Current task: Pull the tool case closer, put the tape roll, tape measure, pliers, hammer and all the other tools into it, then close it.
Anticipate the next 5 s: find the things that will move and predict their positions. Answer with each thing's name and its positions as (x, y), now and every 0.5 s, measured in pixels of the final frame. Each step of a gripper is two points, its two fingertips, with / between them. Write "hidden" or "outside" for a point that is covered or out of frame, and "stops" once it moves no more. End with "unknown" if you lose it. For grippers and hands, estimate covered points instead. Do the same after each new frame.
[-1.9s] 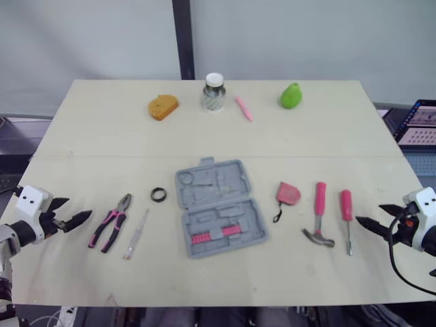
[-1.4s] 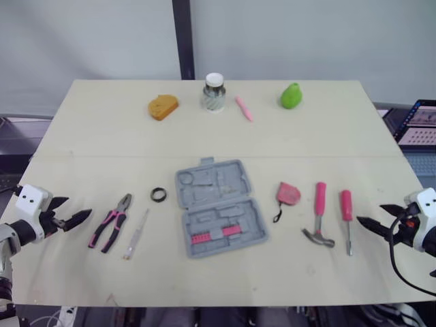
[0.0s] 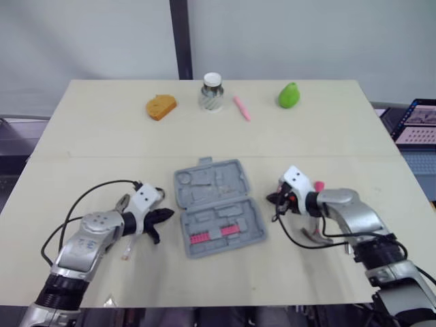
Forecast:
grey plastic tool case: (220, 209) (220, 215) (217, 243) (219, 264) (219, 268) stops
left gripper: (173, 211)/(175, 213) (181, 219)/(182, 221) (181, 239)/(182, 241) (181, 256)/(183, 258) (181, 259)/(183, 260) (181, 261)/(182, 263) (168, 255)/(170, 257) (116, 234)/(127, 238) (47, 213)/(73, 221) (93, 203)/(110, 214) (154, 188)/(160, 200)
right gripper: (267, 196)/(266, 198) (251, 202)/(249, 203) (251, 232)/(250, 234) (255, 253)/(254, 254) (256, 259)/(255, 260) (255, 262)/(254, 264) (273, 252)/(271, 253) (333, 231)/(322, 235) (402, 212)/(378, 219) (331, 202)/(317, 222) (246, 194)/(241, 226)

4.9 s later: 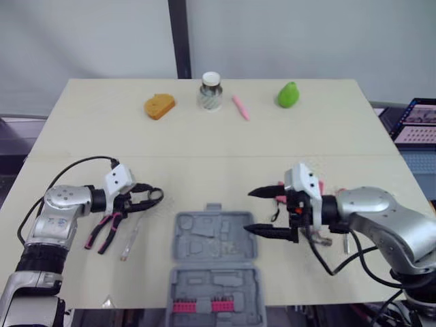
black tape roll: (155, 195) (155, 195) (155, 195) (155, 195) (155, 195) (156, 196) (171, 204) (190, 217) stops
left gripper: (153, 187)/(160, 200) (156, 190)/(160, 199) (157, 195)/(161, 203) (156, 195)/(159, 202) (157, 196)/(160, 201) (159, 197)/(161, 200) (173, 206)/(176, 209) (191, 219)/(194, 223) (190, 220)/(194, 225) (191, 220)/(195, 228) (192, 219)/(196, 231)
right gripper: (247, 194)/(243, 227) (239, 193)/(230, 223) (236, 194)/(228, 225) (236, 196)/(226, 226) (236, 196)/(226, 227) (237, 197)/(228, 228) (253, 199)/(246, 234) (272, 198)/(267, 237) (271, 197)/(265, 236) stops

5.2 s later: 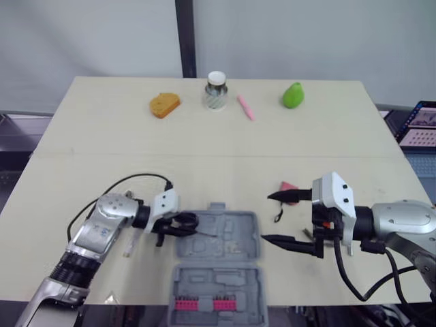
left gripper: (193, 219)/(197, 232) (193, 217)/(195, 223) (191, 209)/(197, 223) (193, 209)/(199, 222) (194, 211)/(198, 219) (195, 214)/(198, 222) (195, 214)/(198, 222) (196, 211)/(199, 218) (194, 212)/(197, 221) (164, 203)/(170, 212) (128, 191)/(138, 201)
right gripper: (267, 197)/(261, 236) (266, 198)/(260, 238) (266, 198)/(261, 237) (266, 198)/(261, 237) (265, 197)/(259, 236) (264, 196)/(259, 236) (264, 197)/(259, 236) (264, 197)/(259, 237) (264, 198)/(259, 237) (296, 201)/(286, 232) (335, 206)/(320, 228)

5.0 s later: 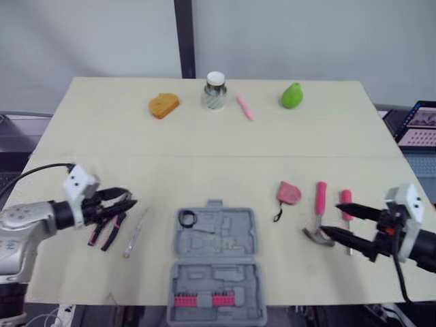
pink tape measure: (288, 194) (288, 194) (288, 194) (288, 194) (287, 194) (286, 193) (283, 201) (280, 209) (276, 240) (270, 255) (270, 254)
left gripper: (128, 191)/(138, 201) (63, 207)/(86, 220) (80, 192)/(102, 210) (175, 194)/(186, 223) (222, 199)/(227, 232) (228, 201)/(233, 234) (219, 214)/(223, 248) (211, 228)/(214, 262) (206, 243)/(204, 279) stops
right gripper: (335, 206)/(320, 228) (383, 215)/(362, 228) (362, 207)/(339, 219) (316, 208)/(300, 214) (289, 209)/(279, 212) (276, 210)/(271, 212) (279, 220)/(275, 221) (282, 230)/(279, 231) (277, 262)/(275, 264) (277, 277)/(274, 279) (297, 263)/(278, 285)

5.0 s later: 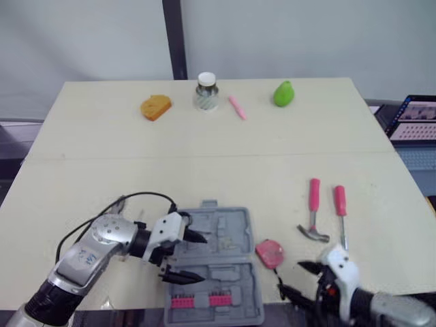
pink tape measure: (270, 254) (272, 254) (272, 253) (271, 251) (272, 250) (272, 252) (273, 235) (262, 216) (250, 213) (244, 215) (238, 217)
left gripper: (208, 242)/(205, 279) (204, 245)/(209, 284) (205, 245)/(211, 285) (205, 241)/(211, 280) (205, 239)/(212, 278) (206, 237)/(213, 275) (202, 225)/(211, 259) (193, 214)/(203, 245) (190, 214)/(201, 243) (192, 216)/(203, 247) (194, 218)/(205, 251)
right gripper: (297, 263)/(278, 285) (283, 239)/(295, 277) (267, 237)/(284, 268) (262, 234)/(281, 263) (261, 236)/(280, 263) (263, 239)/(281, 263) (269, 221)/(277, 247) (261, 208)/(262, 229) (249, 208)/(250, 226) (243, 209)/(243, 228) (236, 210)/(237, 231)

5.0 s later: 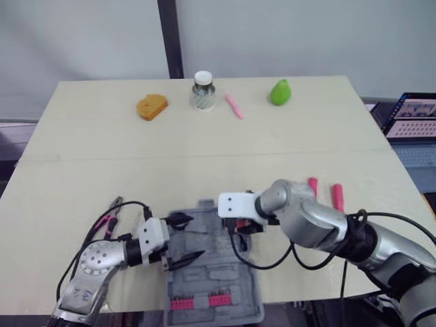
pink tape measure: (238, 217) (236, 219) (235, 219) (233, 218) (230, 217) stops
right gripper: (236, 210)/(237, 231) (234, 212)/(234, 232) (234, 212)/(234, 232) (232, 211)/(232, 232) (232, 204)/(232, 231) (229, 195)/(227, 226) (225, 191)/(221, 218) (228, 202)/(225, 215) (226, 207)/(224, 216) stops

